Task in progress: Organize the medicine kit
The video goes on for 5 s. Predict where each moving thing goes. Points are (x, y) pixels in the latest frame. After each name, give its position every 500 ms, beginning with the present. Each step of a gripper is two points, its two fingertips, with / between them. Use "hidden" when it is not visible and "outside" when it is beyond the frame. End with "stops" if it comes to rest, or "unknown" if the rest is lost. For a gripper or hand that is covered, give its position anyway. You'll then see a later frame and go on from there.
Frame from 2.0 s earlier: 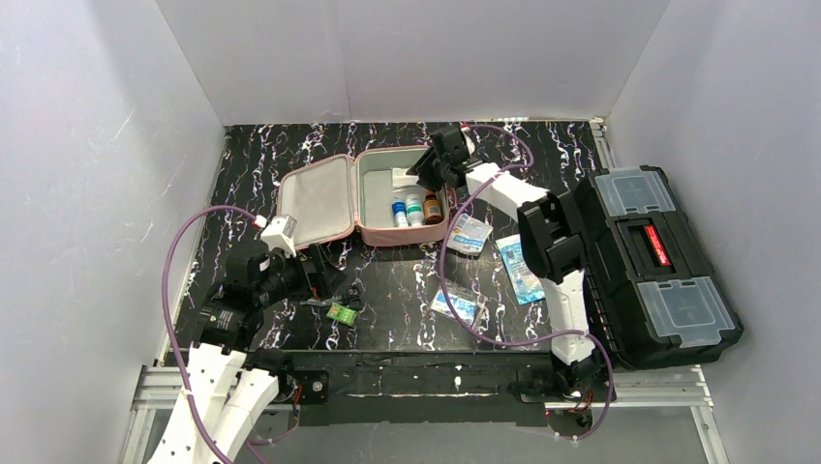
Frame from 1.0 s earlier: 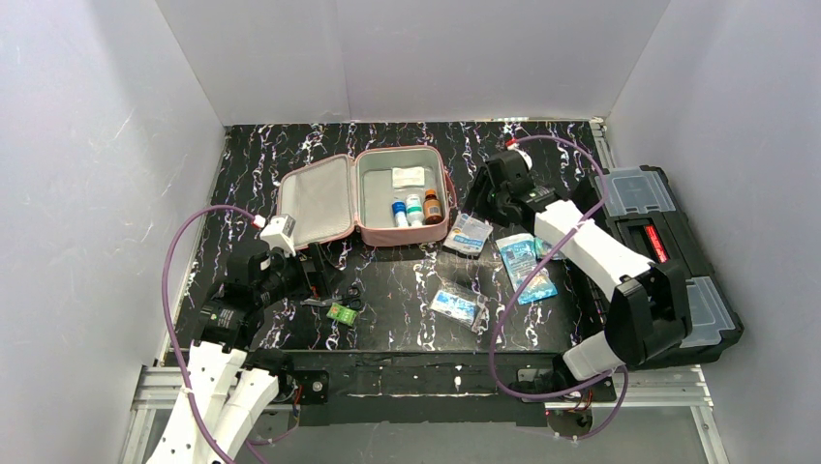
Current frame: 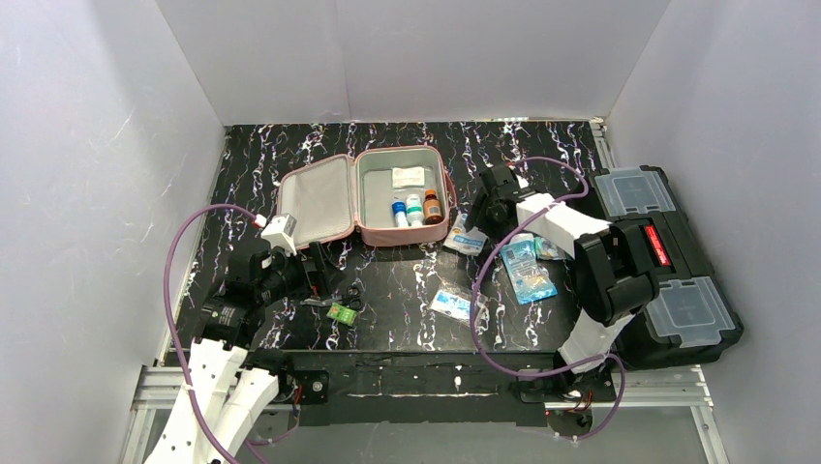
white and blue packet: (466, 235) (466, 235) (467, 235) (471, 234) (482, 215) (457, 187) (431, 165) (414, 161) (422, 176) stops
robot's right gripper: (469, 227)/(492, 239) (470, 232)/(490, 242) (478, 234)/(481, 235) (481, 235)/(481, 235) (494, 212)/(494, 212) (475, 180)/(475, 180) (439, 160)/(439, 160) (421, 156)/(421, 156) (425, 170)/(427, 170) (417, 164)/(437, 167) (430, 162)/(453, 165)

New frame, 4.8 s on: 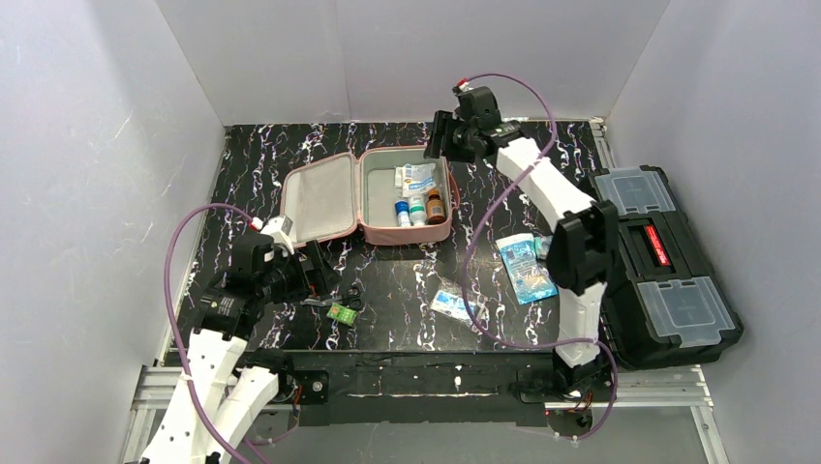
small green box: (341, 314) (341, 314) (341, 314) (341, 314) (341, 314) (342, 314) (344, 315) (350, 295) (373, 241) (394, 204) (388, 184)
robot's left gripper: (307, 283)/(340, 279) (305, 301)/(339, 291) (313, 311)/(350, 305) (323, 309)/(360, 311) (327, 310)/(362, 313) (329, 314)/(362, 317) (336, 315)/(358, 317) (341, 302)/(361, 304) (368, 223)/(389, 226) (385, 202)/(404, 206) (376, 183)/(394, 183)
robot's right gripper: (424, 152)/(446, 156) (449, 224)/(473, 223) (449, 274)/(470, 270) (453, 293)/(473, 288) (455, 299)/(477, 295) (455, 306)/(477, 302) stops

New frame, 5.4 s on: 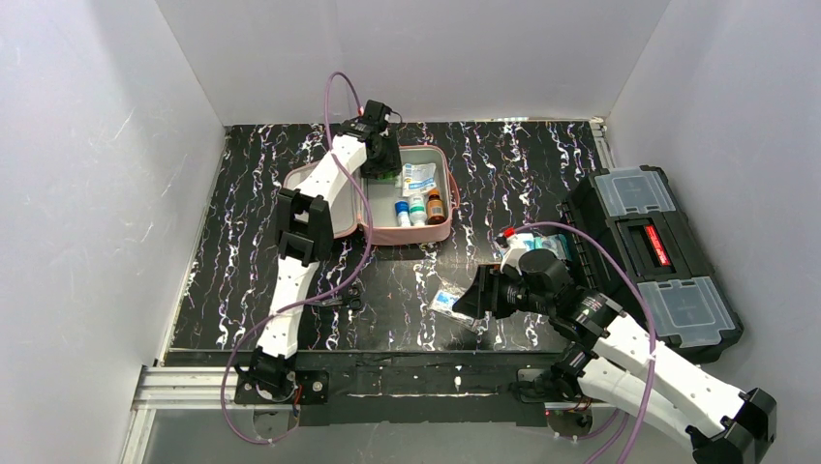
robot's left gripper: (379, 175)/(395, 173) (377, 174)/(402, 170) (374, 153)/(404, 150) (358, 143)/(392, 140) (332, 216)/(369, 214) (313, 288)/(348, 275) (311, 308)/(342, 286) (311, 314)/(338, 288) (314, 321)/(337, 293) (317, 317)/(334, 299) (329, 308)/(331, 306)
robot's right gripper: (452, 305)/(471, 303) (450, 306)/(469, 305) (451, 306)/(471, 304) (458, 308)/(478, 306) (463, 313)/(486, 310) (462, 314)/(485, 311) (464, 316)/(486, 314) stops

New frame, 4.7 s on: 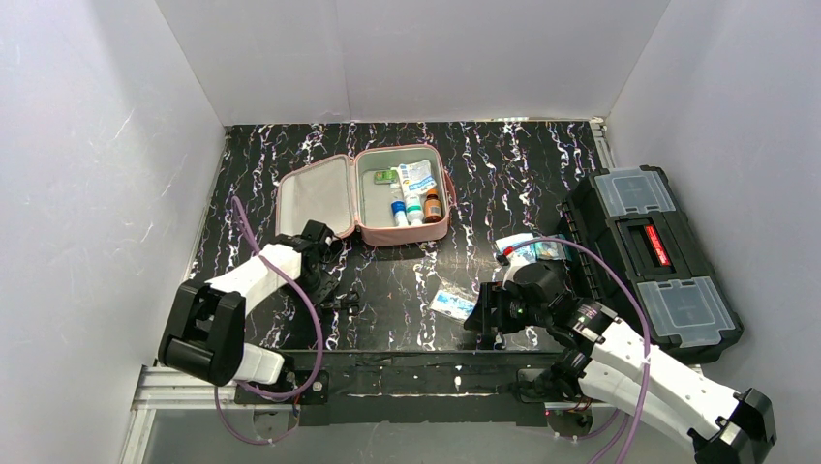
black-handled scissors: (333, 301) (335, 305) (347, 304) (363, 305) (373, 306) (377, 307) (379, 308) (381, 308) (387, 303) (392, 290) (393, 232)
robot's left gripper: (322, 312)/(332, 302) (331, 308)/(333, 306) (352, 297)/(354, 296) (366, 297)/(369, 296) (376, 298)/(379, 297) (379, 299)/(381, 298) (381, 300)/(384, 299) (382, 301)/(383, 300) (371, 287)/(387, 283) (338, 267)/(368, 268) (322, 279)/(354, 286)
robot's right gripper: (464, 323)/(486, 321) (464, 321)/(485, 319) (464, 321)/(484, 319) (449, 322)/(468, 321) (410, 328)/(429, 326) (390, 319)/(409, 320) (376, 316)/(392, 317) (385, 318)/(386, 318) (388, 319)/(390, 319) (400, 307)/(401, 307) (398, 238)/(399, 238)

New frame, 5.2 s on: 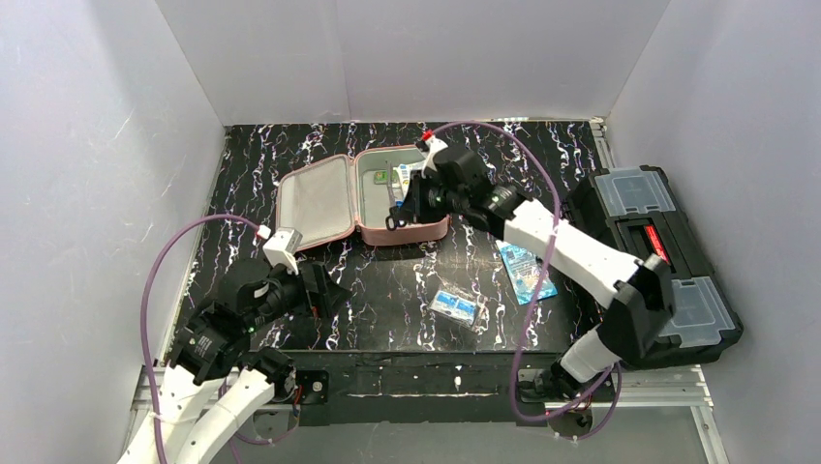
white and blue packet: (417, 177) (417, 177) (417, 177) (417, 177) (417, 177) (417, 177) (417, 177) (417, 177) (417, 177) (422, 180) (432, 193)
small green box: (385, 176) (385, 176) (385, 176) hidden hidden (385, 176) (385, 176) (385, 176) (385, 176) (390, 176) (404, 181)
black-handled scissors: (393, 201) (382, 179) (379, 196) (378, 208) (378, 210) (378, 210) (378, 210) (378, 210) (378, 210) (381, 210) (385, 213)
robot's right gripper: (396, 215)/(397, 215) (384, 188)/(386, 189) (379, 203)/(380, 204) (369, 208)/(379, 211) (375, 186)/(391, 188) (415, 191)/(439, 190) (435, 187)/(459, 185) (431, 188)/(451, 187) (440, 190)/(447, 190) (443, 195)/(446, 195) (454, 216)/(456, 217)

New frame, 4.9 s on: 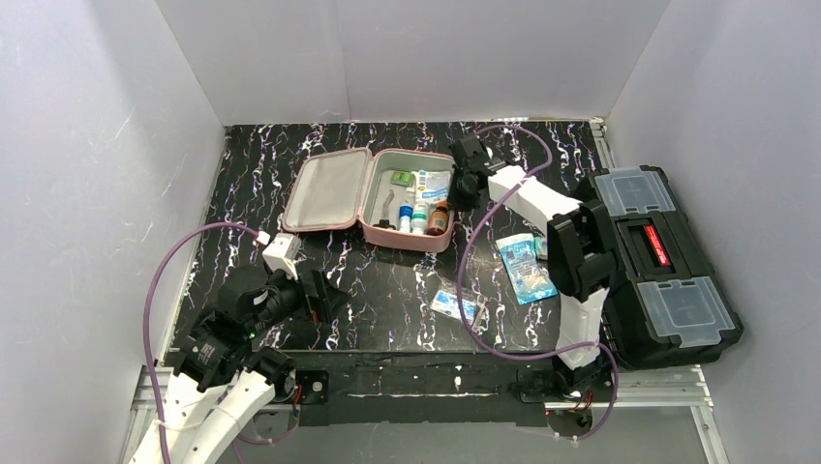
pink medicine case: (373, 196) (376, 204) (369, 212) (361, 218) stops
white and blue packet: (434, 187) (429, 207) (423, 220) stops
small green box: (403, 178) (408, 190) (403, 200) (395, 205) stops
black-handled scissors: (387, 210) (379, 219) (368, 230) (361, 236) stops
large light-blue pouch: (526, 268) (526, 268) (526, 268) (526, 268) (526, 268) (526, 268) (526, 268) (522, 267) (515, 261) (498, 230) (462, 208)
robot's right gripper: (451, 207)/(453, 208) (451, 230)/(453, 231) (420, 249)/(423, 252) (416, 240)/(437, 252) (465, 242)/(493, 246) (499, 259)/(529, 259) (509, 266)/(539, 267) (512, 265)/(537, 267) (515, 263)/(515, 263) (500, 233)/(500, 233) (450, 209)/(450, 209)

